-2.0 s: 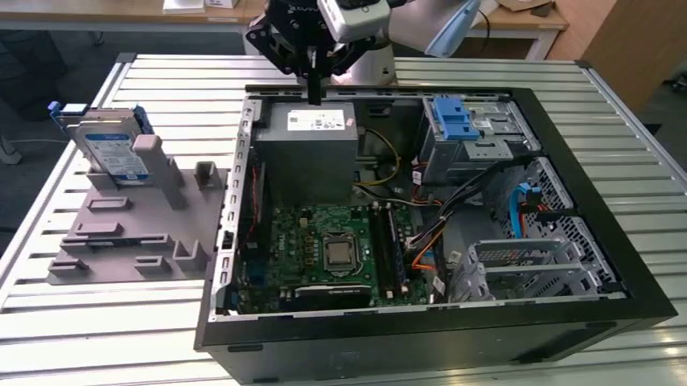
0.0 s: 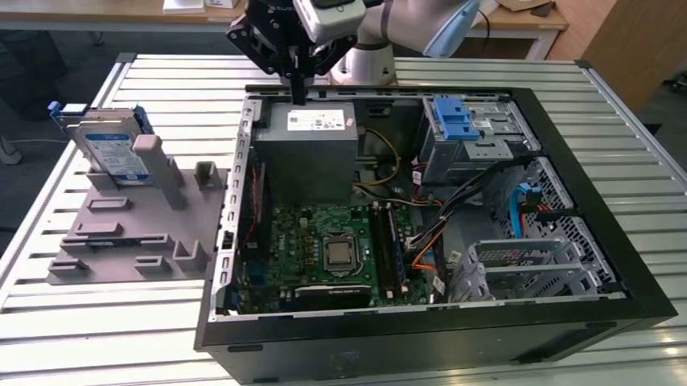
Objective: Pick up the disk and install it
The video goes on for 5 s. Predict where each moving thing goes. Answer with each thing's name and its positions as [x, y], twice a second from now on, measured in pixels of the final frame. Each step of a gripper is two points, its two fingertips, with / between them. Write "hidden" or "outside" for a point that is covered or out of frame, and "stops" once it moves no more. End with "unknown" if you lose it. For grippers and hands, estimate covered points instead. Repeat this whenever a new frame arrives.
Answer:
black robot gripper: [297, 104]/[302, 104] [295, 104]/[300, 104] [294, 104]/[298, 104] [292, 104]/[297, 104] [291, 104]/[295, 104] [290, 104]/[294, 104] [288, 104]/[293, 104] [286, 105]/[290, 105] [282, 106]/[286, 106] stops

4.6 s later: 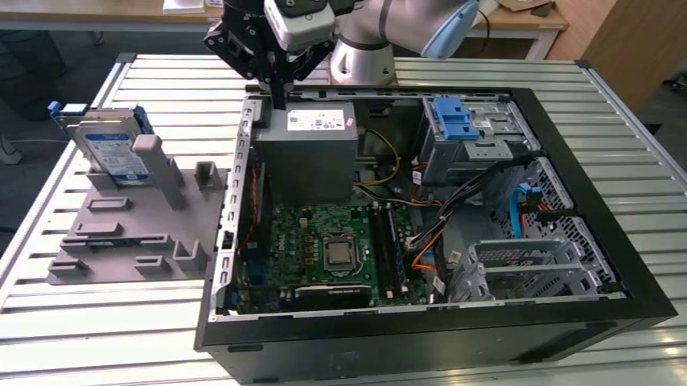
black robot gripper: [278, 108]/[282, 108] [277, 108]/[282, 108] [275, 108]/[279, 108] [274, 108]/[278, 108] [271, 109]/[275, 109] [267, 109]/[272, 109] [262, 110]/[267, 110] [258, 112]/[262, 112] [257, 112]/[261, 112] stops

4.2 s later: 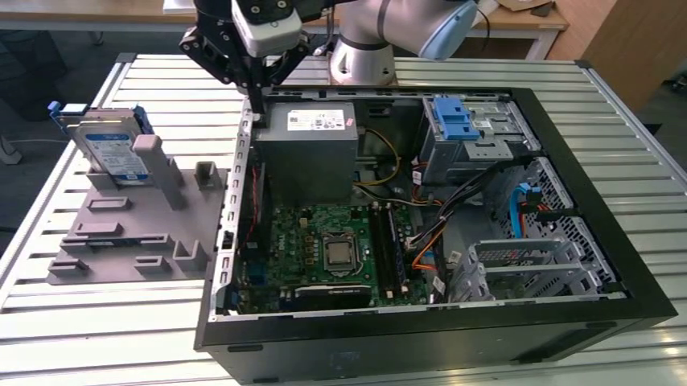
black robot gripper: [257, 112]/[261, 112] [253, 112]/[258, 112] [250, 112]/[254, 112] [246, 110]/[250, 110] [240, 109]/[245, 109] [235, 109]/[239, 109] [230, 108]/[234, 108] [226, 107]/[230, 107] [224, 107]/[228, 107] stops

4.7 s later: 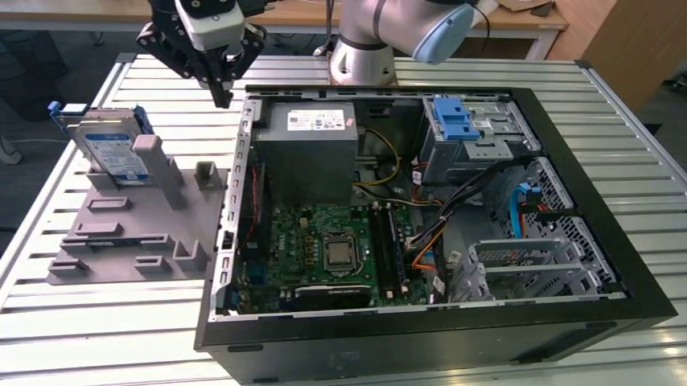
black robot gripper: [220, 106]/[224, 106] [218, 106]/[222, 106] [215, 106]/[220, 106] [213, 106]/[217, 106] [210, 106]/[214, 106] [207, 105]/[212, 105] [205, 105]/[210, 105] [203, 105]/[208, 105] [201, 104]/[206, 104] stops

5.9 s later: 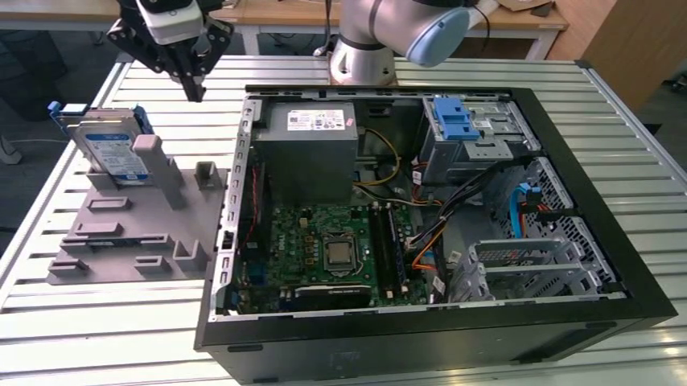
black robot gripper: [193, 101]/[198, 101] [181, 99]/[185, 99] [169, 98]/[173, 98] [157, 96]/[161, 96] [142, 96]/[146, 96] [130, 95]/[134, 95] [120, 96]/[124, 96] [120, 96]/[124, 96] [116, 99]/[120, 99] [108, 101]/[112, 101] [94, 100]/[98, 100]

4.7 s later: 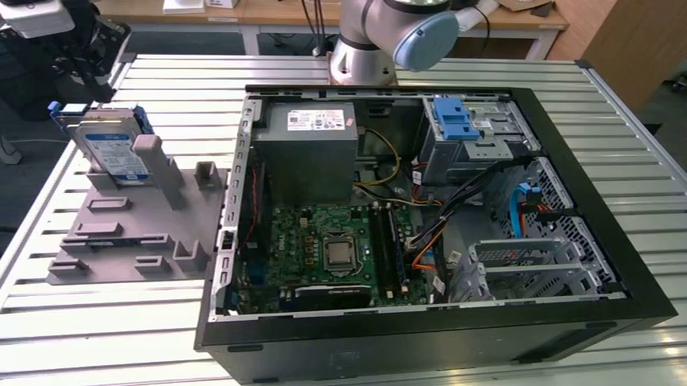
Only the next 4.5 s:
black robot gripper: [102, 101]/[106, 101] [89, 100]/[93, 100] [78, 100]/[82, 100] [71, 100]/[75, 100] [65, 101]/[69, 101] [62, 101]/[67, 101] stops

